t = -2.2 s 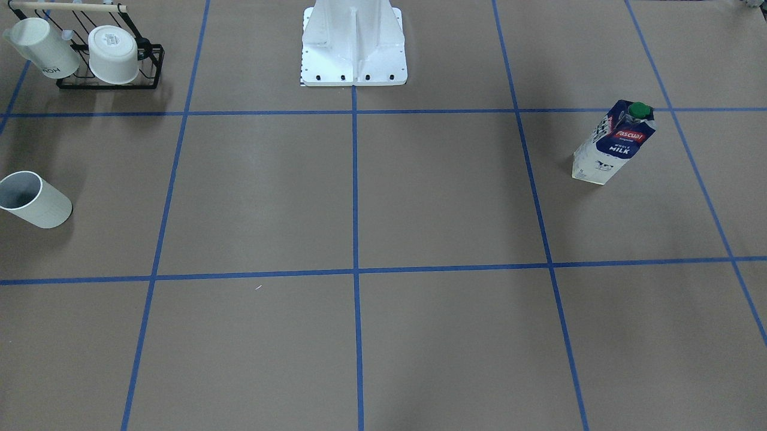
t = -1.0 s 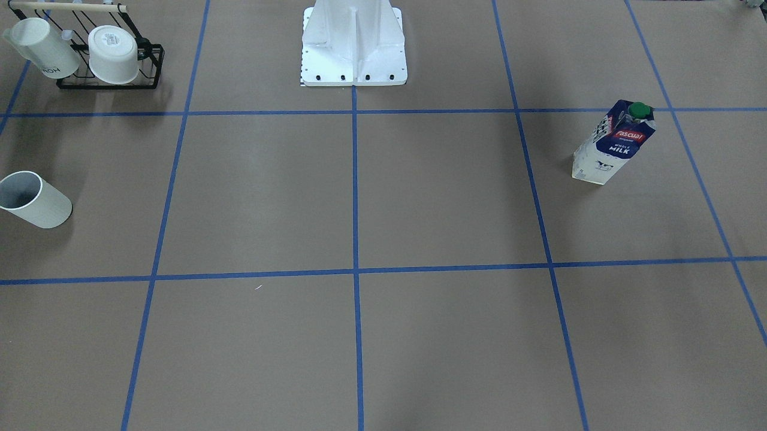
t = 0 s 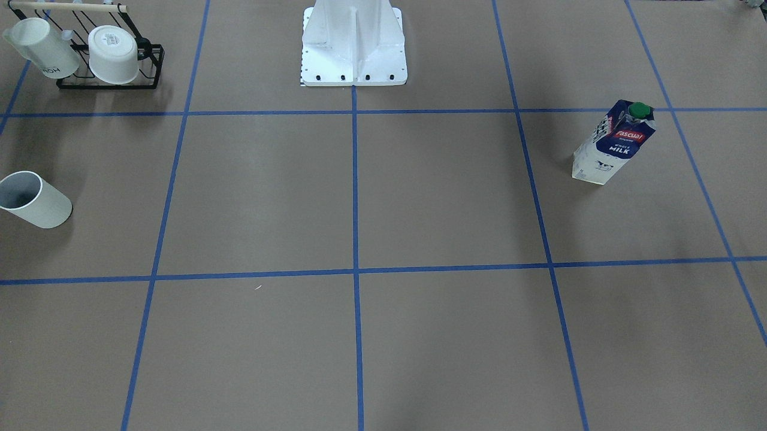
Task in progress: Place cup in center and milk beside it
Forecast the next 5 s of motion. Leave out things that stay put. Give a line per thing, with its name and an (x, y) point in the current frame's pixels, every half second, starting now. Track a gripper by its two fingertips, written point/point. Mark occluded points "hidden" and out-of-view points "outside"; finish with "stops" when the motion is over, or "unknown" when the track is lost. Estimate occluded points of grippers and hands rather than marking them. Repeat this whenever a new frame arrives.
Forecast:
white mug with grey interior: (36, 200) (36, 200) (36, 200) (36, 200) (36, 200) (36, 200) (36, 200) (37, 200) (38, 201) (48, 201) (114, 203)
robot's right gripper: outside outside outside outside outside (1, 174)/outside (22, 179)/outside (28, 183)/outside (26, 186)/outside (19, 185)/(4, 182) (12, 174)/(10, 174)

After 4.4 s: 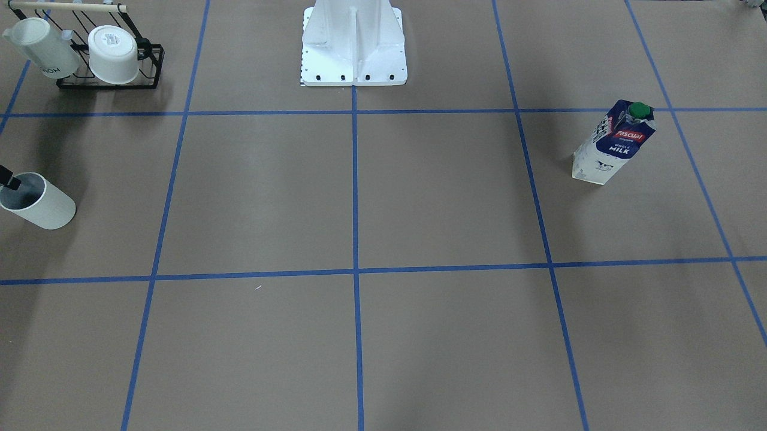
white mug with grey interior: (40, 201) (105, 203) (170, 205) (231, 209) (277, 220) (322, 232) (334, 236) stops
robot's left gripper: outside outside outside outside outside outside outside outside outside/(766, 135) (731, 126)/(682, 115) (709, 133)/(655, 119)
robot's right gripper: (20, 186)/(3, 181) (12, 176)/(10, 176) (56, 180)/(54, 180) (220, 195)/(219, 195) (291, 217)/(289, 217) (312, 221)/(311, 221) (319, 225)/(316, 224) (336, 223)/(298, 216) (298, 222)/(254, 211) (248, 221)/(206, 210) (200, 219)/(157, 209)

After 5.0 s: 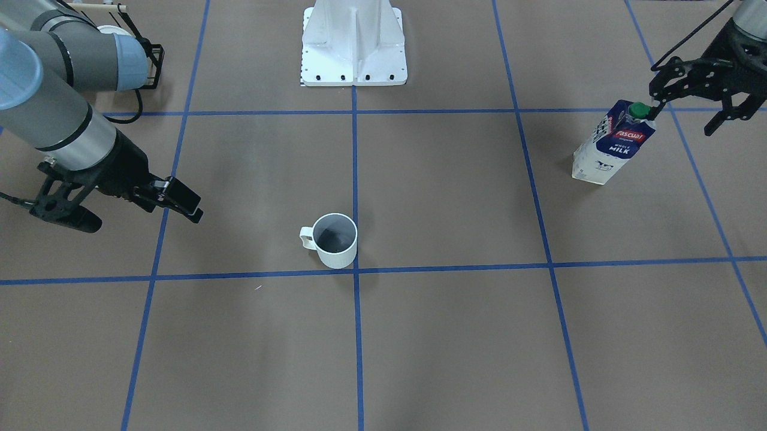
blue and white milk carton: (612, 142) (612, 142) (612, 142) (612, 142) (612, 142) (612, 142) (612, 142) (610, 141) (608, 138) (595, 139) (543, 156)
robot's left gripper: (709, 133)/(656, 119) (693, 135)/(642, 121) (675, 135)/(626, 123) (666, 136)/(619, 124) (662, 138)/(615, 125) (653, 139)/(607, 126) (651, 137)/(606, 124) (652, 135)/(609, 123) (639, 133)/(615, 126) (639, 120)/(615, 113) (594, 133)/(569, 130)
robot's right gripper: (201, 219)/(158, 209) (164, 215)/(120, 209) (158, 215)/(115, 208) (165, 214)/(121, 207) (173, 212)/(130, 206) (177, 211)/(134, 206) (178, 212)/(135, 206) (180, 212)/(137, 207) (182, 211)/(138, 206) (176, 211)/(132, 206) (165, 214)/(121, 208)

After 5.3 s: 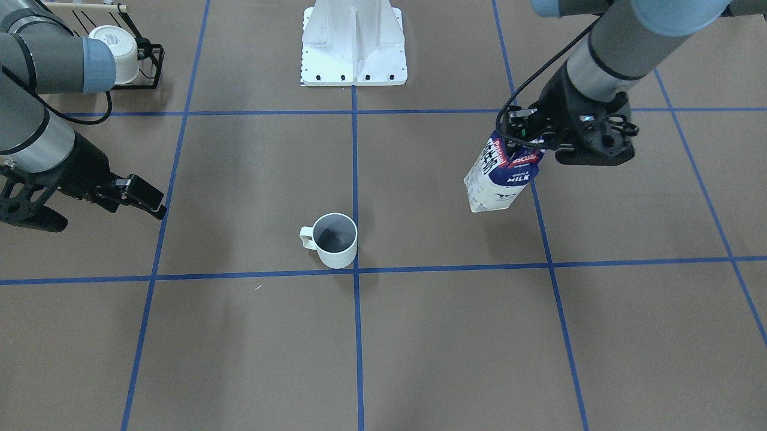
blue and white milk carton: (502, 170) (448, 203) (396, 235) (392, 234) (388, 234) stops
robot's left gripper: (544, 149)/(519, 147) (464, 192)/(439, 193) (418, 219)/(393, 219) (409, 220)/(384, 221) (404, 219)/(379, 219) (416, 210)/(366, 209) (450, 206)/(396, 202) (590, 225)/(536, 223) outside/(712, 219) outside outside
robot's right gripper: (163, 215)/(119, 209) (162, 215)/(118, 209) (164, 215)/(120, 209) (164, 215)/(120, 209) (163, 215)/(119, 209) (162, 211)/(118, 206) (144, 219)/(98, 213) (98, 223)/(49, 216) (6, 208)/outside outside outside

